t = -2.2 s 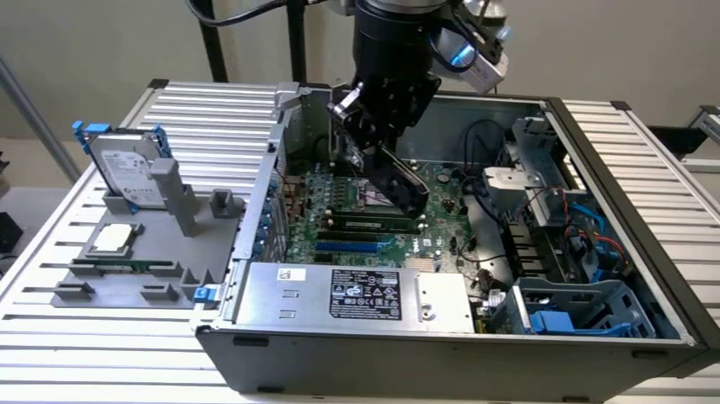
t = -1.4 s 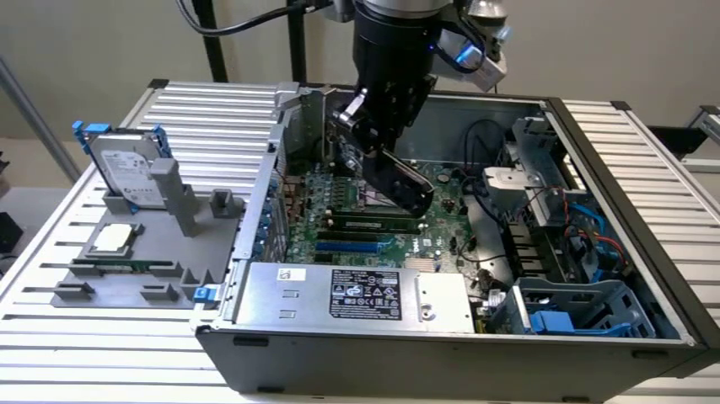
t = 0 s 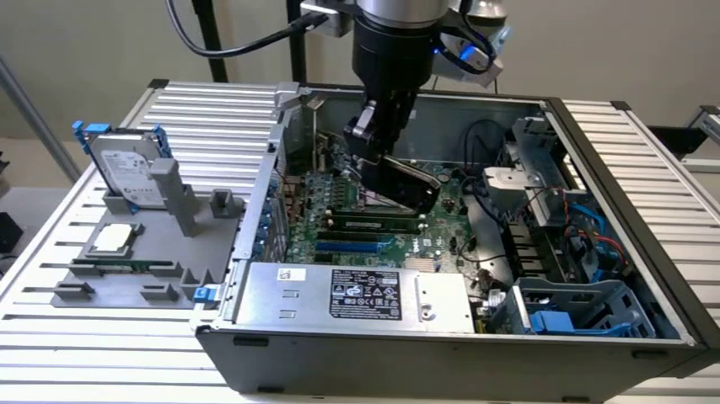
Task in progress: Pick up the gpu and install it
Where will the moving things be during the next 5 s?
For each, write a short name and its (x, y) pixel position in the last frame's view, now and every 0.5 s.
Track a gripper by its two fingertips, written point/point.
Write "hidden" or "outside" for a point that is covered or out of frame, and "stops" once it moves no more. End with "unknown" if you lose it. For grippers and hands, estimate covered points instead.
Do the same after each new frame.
black graphics card: (378, 173) (377, 174) (376, 176) (376, 178) (374, 182) (372, 186) (368, 193) (364, 199) (359, 205) (354, 211) (349, 217)
robot gripper: (372, 166)/(382, 158) (372, 168)/(382, 160) (373, 170)/(381, 162) (375, 173)/(381, 164) (377, 178)/(382, 169) (379, 184)/(382, 175) (377, 191)/(379, 182) (372, 198)/(374, 189) (365, 204)/(367, 195) (358, 210)/(359, 201) (351, 217)/(352, 208)

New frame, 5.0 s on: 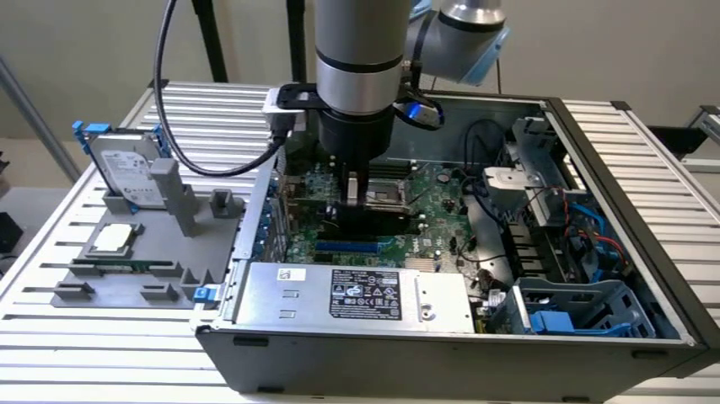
robot gripper: (351, 217)/(352, 208) (348, 219)/(349, 210) (345, 222)/(347, 213) (343, 224)/(344, 215) stops

